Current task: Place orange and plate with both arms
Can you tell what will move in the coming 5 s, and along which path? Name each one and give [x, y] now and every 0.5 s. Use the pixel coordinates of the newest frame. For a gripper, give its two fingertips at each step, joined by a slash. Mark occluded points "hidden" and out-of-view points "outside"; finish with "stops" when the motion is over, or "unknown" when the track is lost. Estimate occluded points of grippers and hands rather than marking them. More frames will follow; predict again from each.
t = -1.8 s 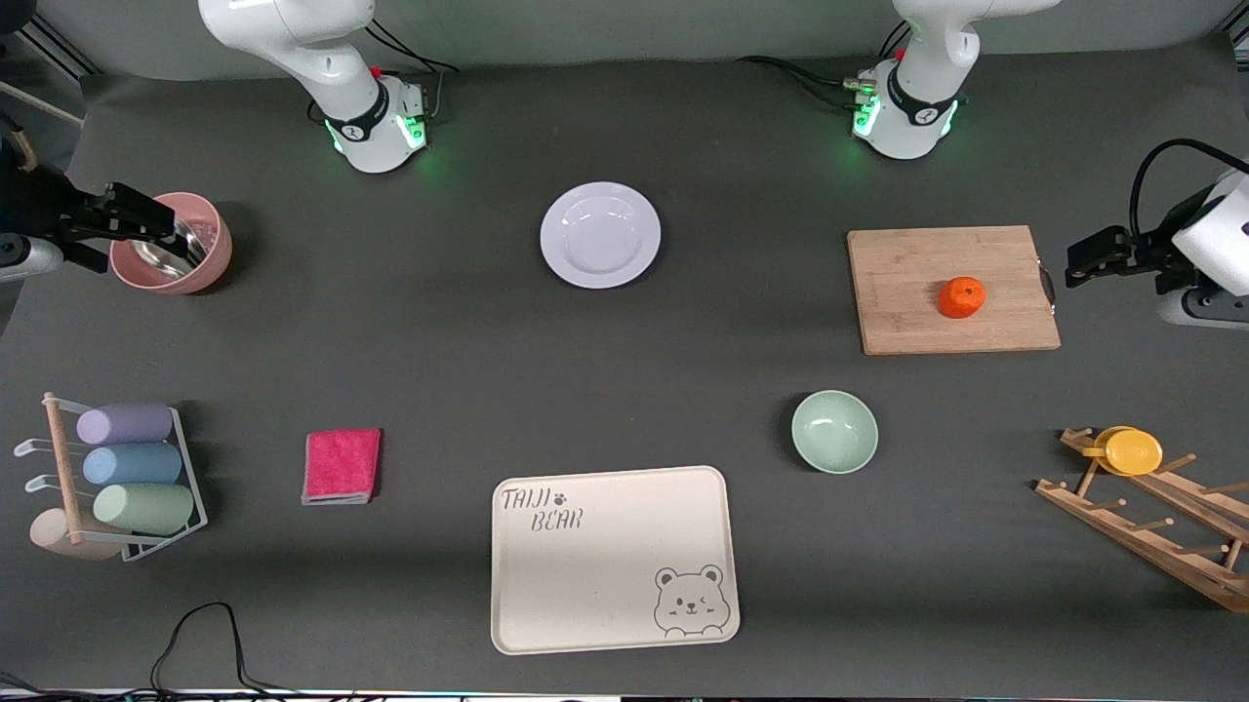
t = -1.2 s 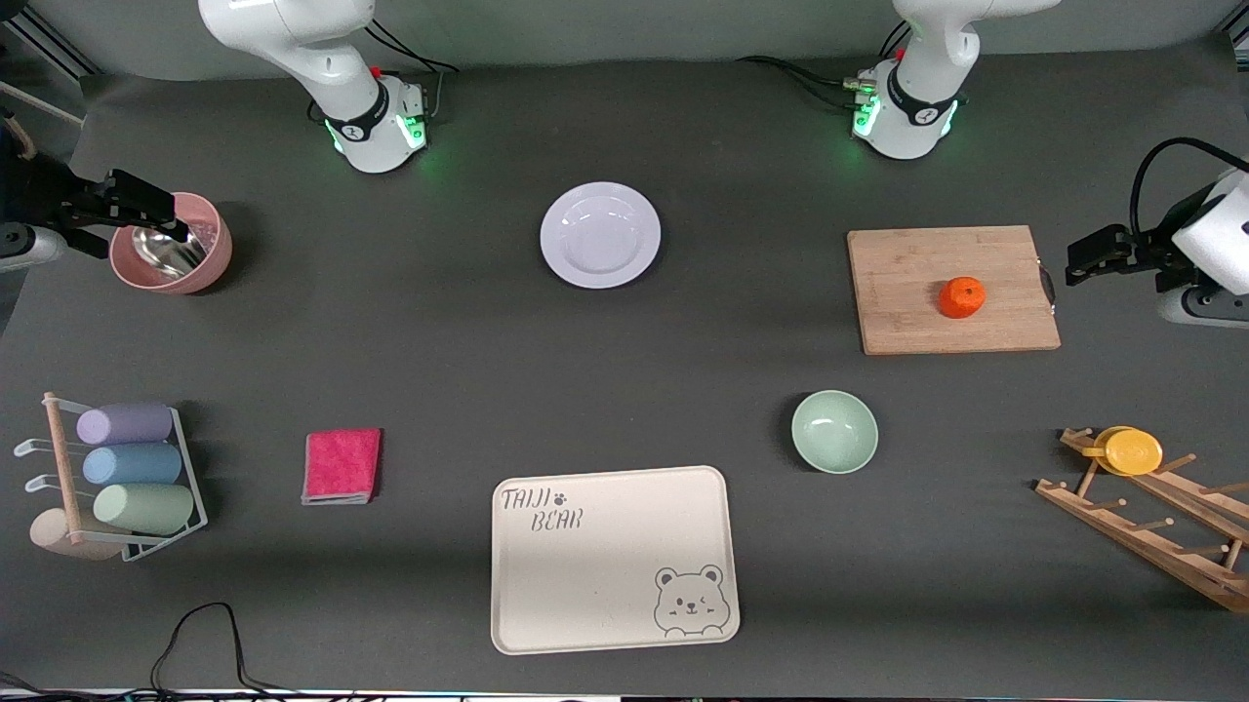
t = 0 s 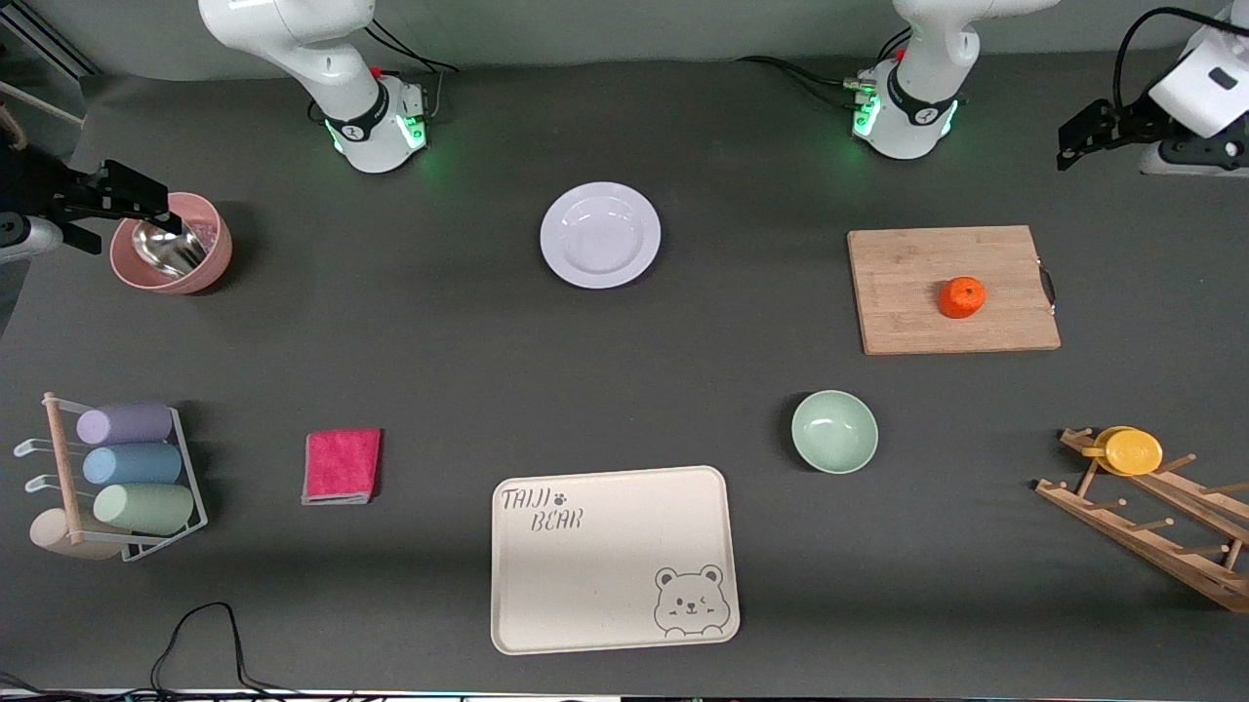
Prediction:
orange: [960, 296] [960, 296] [960, 296] [960, 297] [960, 298] [968, 297] [1029, 286] [1091, 261] [1097, 226] [951, 221] [756, 199]
robot's left gripper: [1062, 165]/[1138, 168] [1010, 220]/[1075, 224] [967, 264]/[1024, 268] [951, 290]/[1005, 294] [937, 302]/[988, 306] [941, 304]/[978, 307] [965, 307]/[1003, 311] [1067, 256]/[1117, 258] [1081, 233]/[1137, 234] [918, 228]/[972, 224] [722, 208]/[772, 199]
robot's right gripper: [103, 246]/[177, 229] [111, 250]/[183, 234] [163, 301]/[234, 282] [195, 360]/[263, 342] [234, 382]/[301, 361] [258, 389]/[322, 367] [257, 390]/[321, 369] [257, 390]/[321, 369] [258, 390]/[321, 369] [266, 390]/[328, 369] [291, 383]/[344, 366]

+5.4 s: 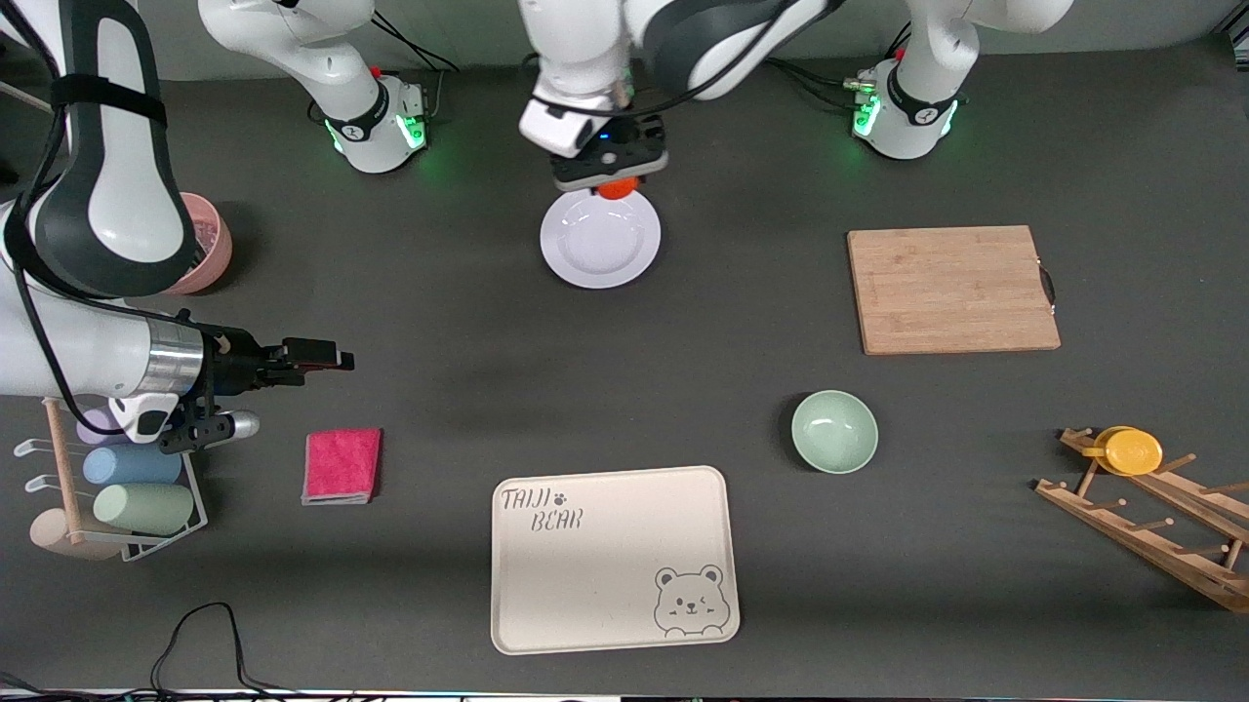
orange: [617, 179] [580, 192] [589, 208] [600, 229] stops
robot's left gripper: [596, 188]/[640, 177] [550, 192]/[586, 182] [573, 215]/[606, 206] [583, 241]/[615, 232] [581, 237]/[613, 229] [574, 237]/[619, 226] [581, 194]/[636, 181] [740, 178]/[812, 161] [954, 229]/[1032, 214] [1085, 253]/[1164, 243] [1070, 294]/[1147, 289]
robot's right gripper: [304, 377]/[350, 363] [316, 370]/[347, 361] [336, 375]/[345, 358] [364, 372]/[366, 351] [377, 354]/[377, 340] [394, 325]/[394, 315] [404, 295]/[401, 285] [415, 276]/[412, 264] [445, 271]/[445, 257] [453, 240]/[450, 223] [485, 239]/[483, 220]

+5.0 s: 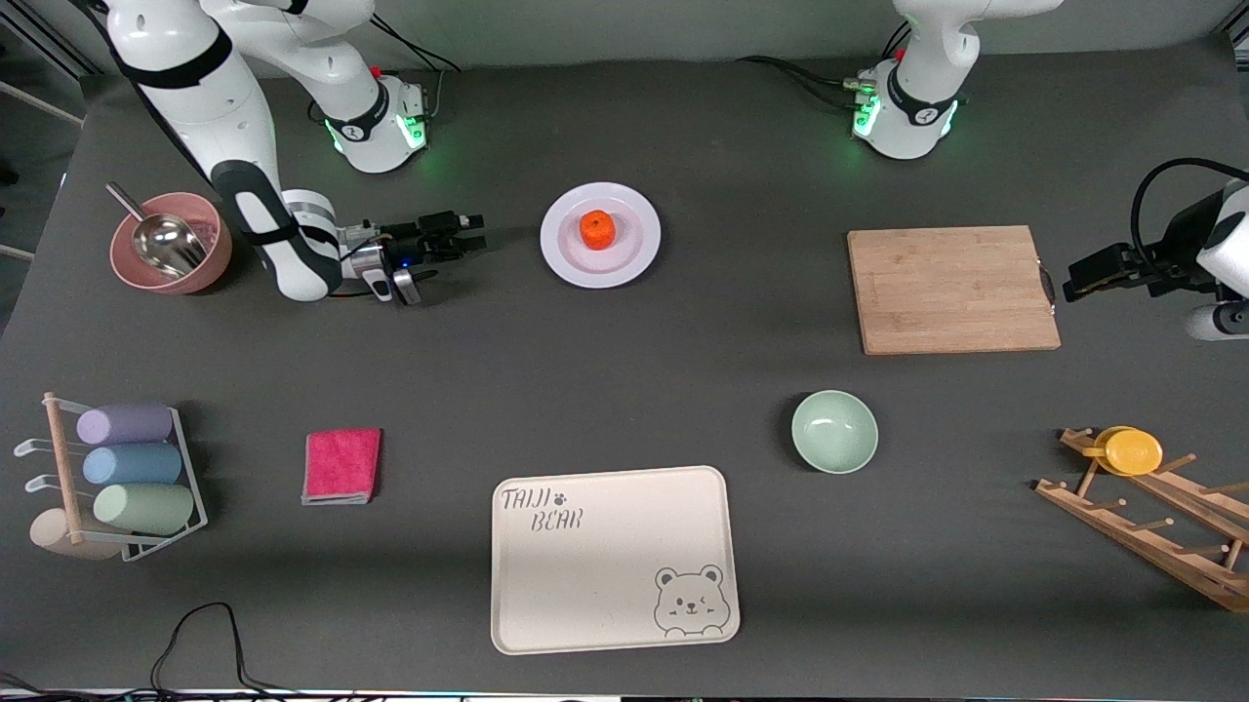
orange: [597, 230] [597, 230] [597, 230] [597, 230] [597, 230] [598, 230] [600, 228] [601, 232] [603, 257] [604, 283] [605, 310]
pale lavender plate: [599, 234] [599, 234] [599, 234] [599, 234] [599, 234] [600, 234] [601, 234] [601, 237] [603, 263] [604, 288] [605, 314]
robot's left gripper: [1070, 294]/[1147, 290] [1059, 304]/[1137, 301] [1055, 304]/[1133, 301] [1053, 305]/[1130, 303] [1061, 305]/[1141, 303] [1061, 306]/[1143, 304] [1058, 313]/[1138, 310] stops
robot's right gripper: [486, 239]/[484, 220] [516, 244]/[515, 224] [539, 249]/[540, 229] [548, 251]/[551, 231] [554, 253]/[556, 236] [558, 252]/[560, 241] [560, 249]/[560, 247] [560, 249]/[560, 248] [568, 266]/[568, 265] [574, 299]/[575, 299] [553, 326]/[554, 325]

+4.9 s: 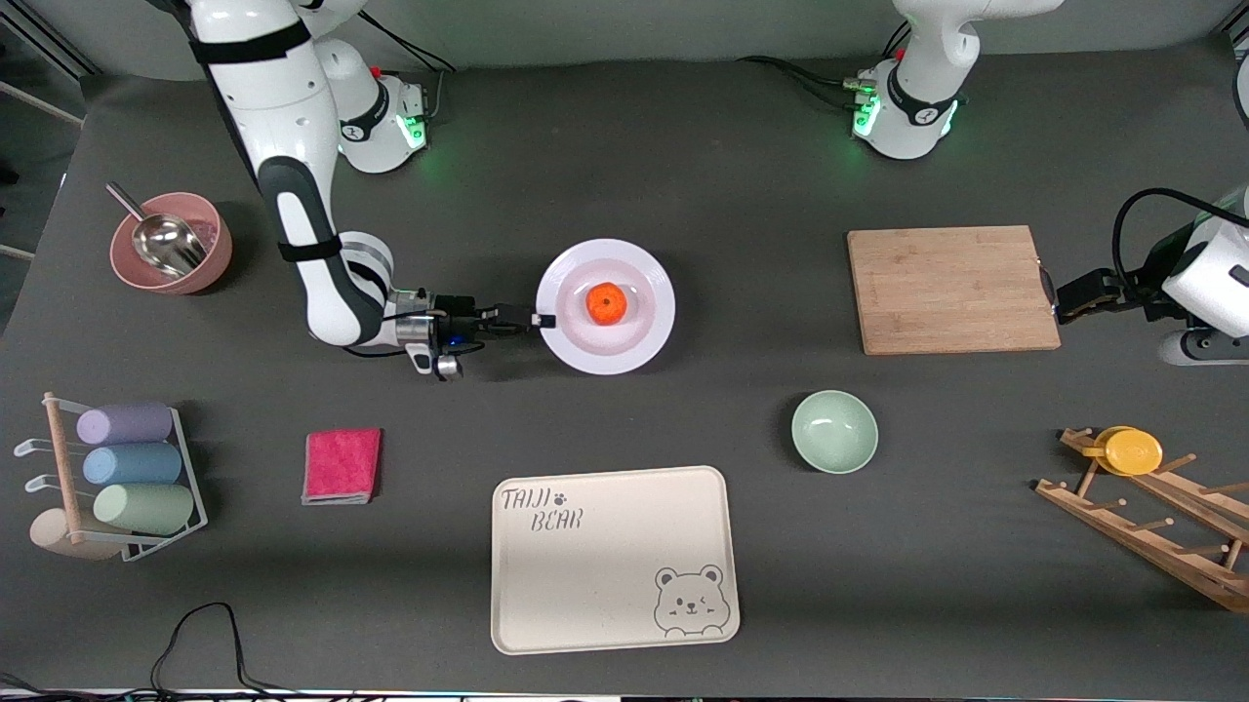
orange: [605, 302] [606, 333] [607, 364] [606, 423] [590, 490] [617, 524] [616, 536] [615, 548] stops
pale lavender plate: [605, 306] [605, 334] [605, 363] [603, 419] [586, 486] [613, 518] [613, 531] [613, 542] stops
robot's right gripper: [556, 322]/[556, 321] [551, 341]/[551, 341] [546, 375]/[546, 375] [541, 435]/[542, 435] [522, 498]/[523, 498] [556, 530]/[556, 531] [565, 542]/[565, 542] [557, 548]/[558, 548] stops

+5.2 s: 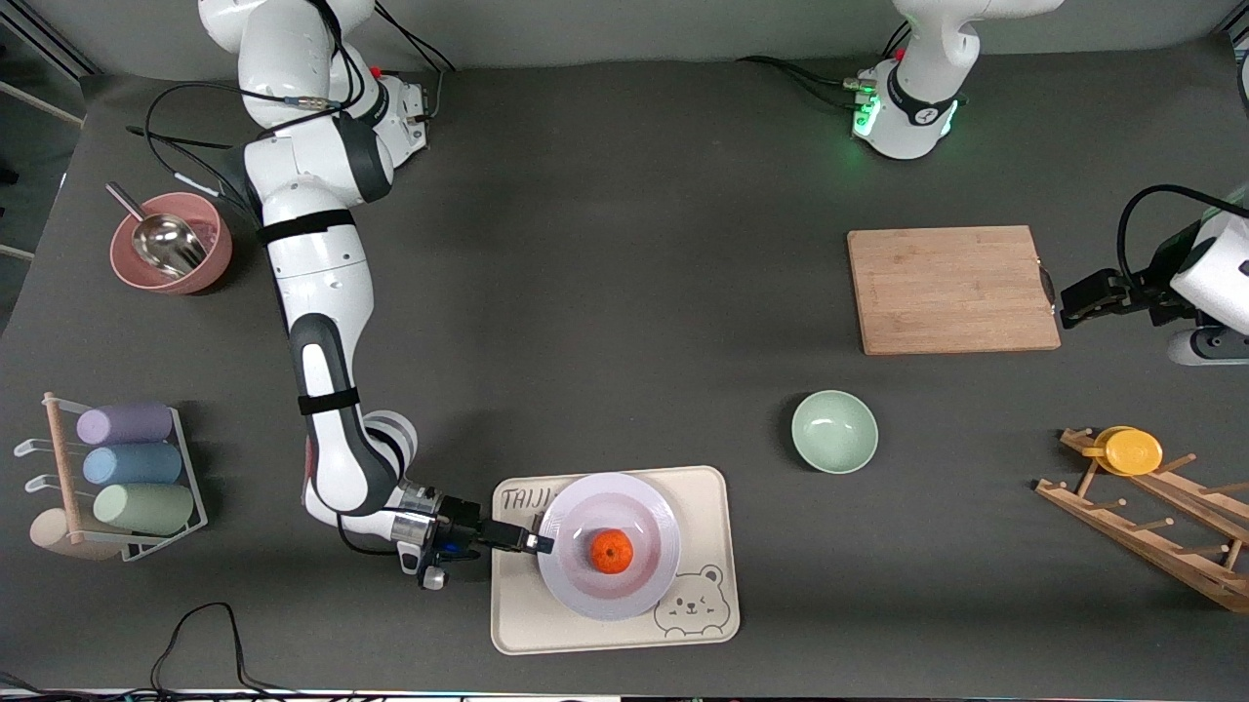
robot's right gripper: [547, 550]/[553, 548] [535, 556]/[545, 550] [507, 562]/[527, 553] [456, 555]/[493, 540] [394, 504]/[437, 487] [310, 431]/[365, 417] [255, 381]/[317, 369] [198, 373]/[262, 361] [164, 370]/[230, 358] [136, 369]/[203, 361] [161, 359]/[227, 348]

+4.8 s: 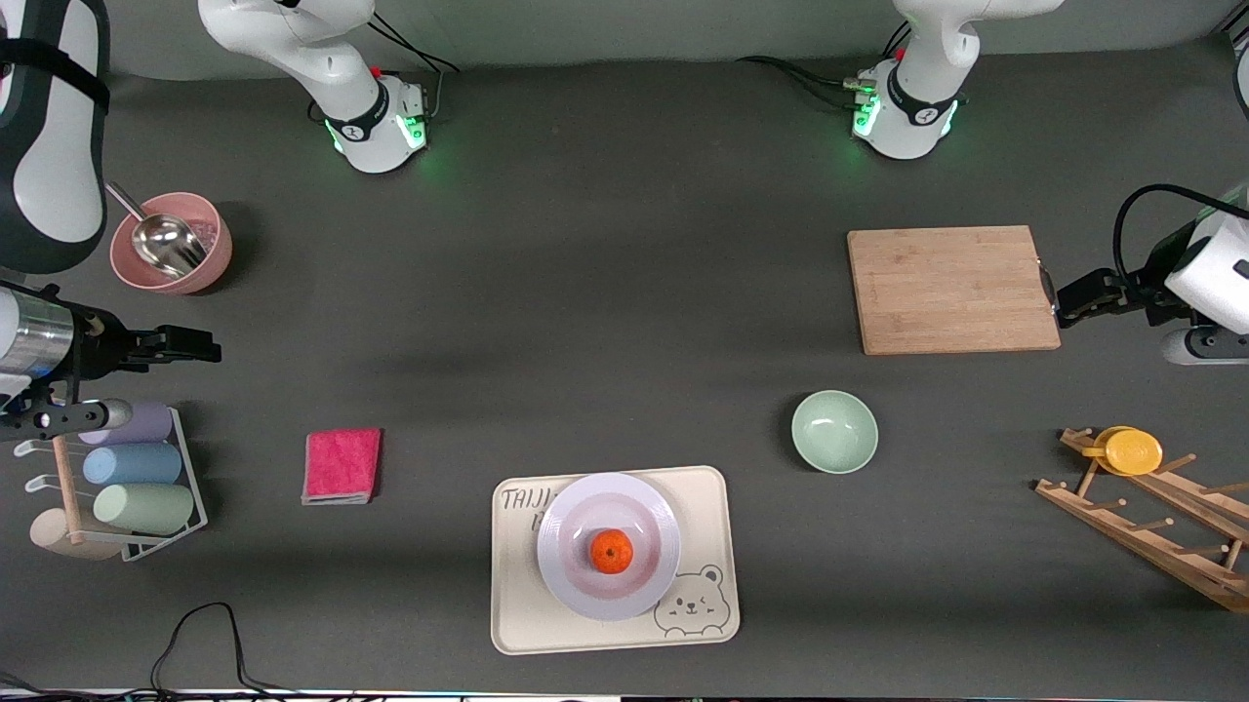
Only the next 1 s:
robot's right gripper: [150, 363]/[217, 354] [153, 337]/[220, 324] [162, 299]/[228, 285]

